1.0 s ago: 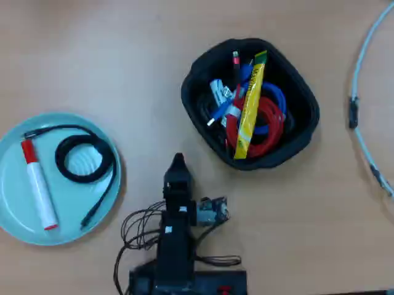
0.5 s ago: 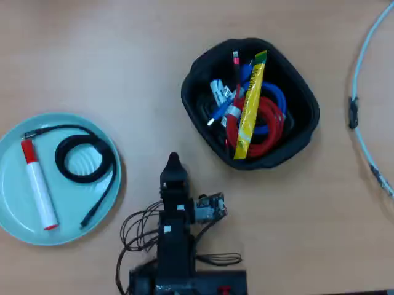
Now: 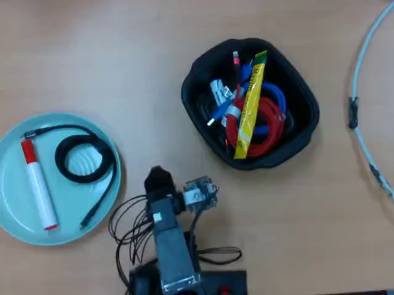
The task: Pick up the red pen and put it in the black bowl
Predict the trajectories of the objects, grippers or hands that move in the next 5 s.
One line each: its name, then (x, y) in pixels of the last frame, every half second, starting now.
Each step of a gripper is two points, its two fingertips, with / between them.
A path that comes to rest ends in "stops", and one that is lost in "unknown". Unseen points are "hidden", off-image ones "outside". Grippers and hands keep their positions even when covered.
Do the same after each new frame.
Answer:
white marker pen with red cap: (39, 184) (39, 184) (39, 184) (39, 184) (39, 184) (39, 184) (38, 184) (37, 184) (36, 185) (35, 185) (55, 156)
black robot gripper: (155, 168)/(160, 166) (119, 160)/(126, 154) (69, 180)/(83, 175) (40, 192)/(60, 193) (27, 194)/(50, 197) (26, 191)/(50, 195) (30, 192)/(49, 196) (32, 193)/(48, 196) (31, 194)/(46, 197) (30, 195)/(45, 197) (43, 162)/(57, 169)

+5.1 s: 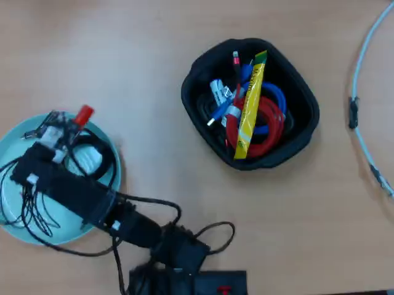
white marker pen with red cap: (58, 151) (101, 134) (170, 115) (217, 113) (231, 106) (247, 110) (250, 104) (245, 97) (239, 91) (233, 85) (233, 85)
black robot gripper: (46, 155)/(59, 163) (88, 133)/(97, 145) (159, 108)/(161, 122) (209, 103)/(206, 117) (223, 96)/(219, 110) (240, 98)/(234, 112) (245, 92)/(238, 108) (239, 89)/(232, 108) (229, 89)/(223, 109) (219, 88)/(214, 109) (193, 125)/(194, 134)

